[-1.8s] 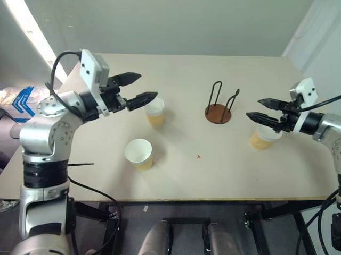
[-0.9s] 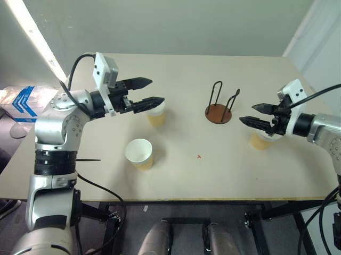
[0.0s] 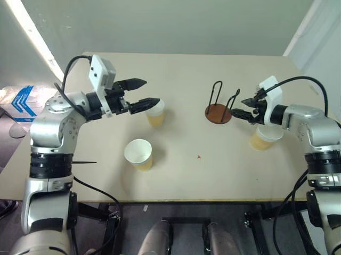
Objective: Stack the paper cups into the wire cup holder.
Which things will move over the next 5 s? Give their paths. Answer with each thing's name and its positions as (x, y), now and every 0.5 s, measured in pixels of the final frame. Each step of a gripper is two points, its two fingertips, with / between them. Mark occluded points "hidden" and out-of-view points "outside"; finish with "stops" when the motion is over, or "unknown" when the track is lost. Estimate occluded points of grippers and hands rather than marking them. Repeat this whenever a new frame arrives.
wire cup holder with round wooden base: (220, 105) (220, 105) (220, 106) (214, 115) (208, 132) (201, 145) (198, 149) stops
left gripper: (147, 82)/(160, 99) (146, 80)/(160, 98) (147, 82)/(161, 100) (153, 101)/(160, 122) (158, 110)/(162, 134) (159, 114)/(163, 139) (159, 119)/(163, 145) (151, 130)/(152, 157) (139, 143)/(135, 172) (137, 154)/(134, 173) (136, 163)/(136, 171)
right gripper: (241, 101)/(229, 110) (230, 100)/(219, 109) (223, 102)/(220, 105) (220, 111)/(218, 114) (214, 128)/(212, 131) (206, 141)/(205, 144) (212, 145)/(208, 156) (228, 135)/(223, 152) (240, 119)/(237, 139) (237, 117)/(234, 137) (235, 113)/(232, 135)

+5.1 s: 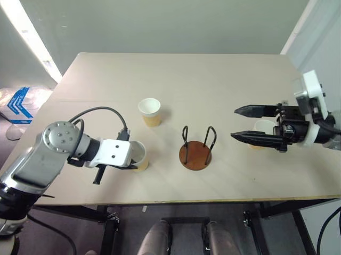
yellow and white paper cup: (135, 156) (153, 131) (184, 105) (200, 118) (205, 128) (203, 140) (202, 146) (201, 146) (199, 146) stops
yellow and white paper cup: (265, 135) (265, 135) (265, 135) (265, 135) (265, 135) (265, 135) (265, 135) (266, 135) (267, 135) (243, 109) (218, 115)
left gripper: (136, 163)/(138, 168) (152, 134)/(157, 142) (178, 104)/(185, 116) (196, 116)/(200, 128) (202, 128)/(203, 139) (211, 107)/(205, 130) (194, 99)/(191, 127) (173, 105)/(177, 132) (170, 109)/(174, 136) (163, 114)/(165, 140) (162, 116)/(164, 142)
right gripper: (234, 112)/(231, 134) (234, 121)/(233, 145) (240, 117)/(239, 141) (264, 108)/(257, 132) (266, 108)/(258, 132) (273, 105)/(261, 125) (274, 113)/(263, 132) (269, 129)/(263, 145) (268, 134)/(262, 142) (247, 113)/(239, 122) (221, 121)/(217, 130)

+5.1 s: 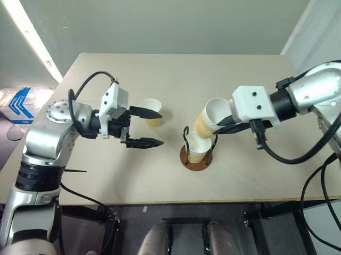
yellow and white paper cup: (213, 118) (207, 128) (204, 136) (200, 143) (200, 143) (200, 143) (202, 143) stops
yellow and white paper cup: (153, 112) (153, 112) (153, 112) (153, 112) (153, 112) (153, 112) (155, 112) (174, 107) (194, 107) (205, 129) (208, 134)
left gripper: (162, 116)/(164, 143) (159, 111)/(162, 137) (155, 105)/(160, 130) (152, 98)/(158, 123) (149, 103)/(149, 126) (154, 110)/(155, 125) (159, 119)/(161, 124) (172, 110)/(178, 121) (188, 107)/(196, 122) (200, 129)/(204, 142) (216, 126)/(206, 142)
right gripper: (216, 125)/(213, 133) (219, 115)/(214, 127) (225, 99)/(217, 115) (231, 82)/(221, 103) (235, 86)/(228, 106) (238, 86)/(229, 107) (245, 94)/(238, 117) (253, 100)/(248, 124) (264, 105)/(258, 129) (275, 104)/(266, 128) (278, 103)/(269, 127)

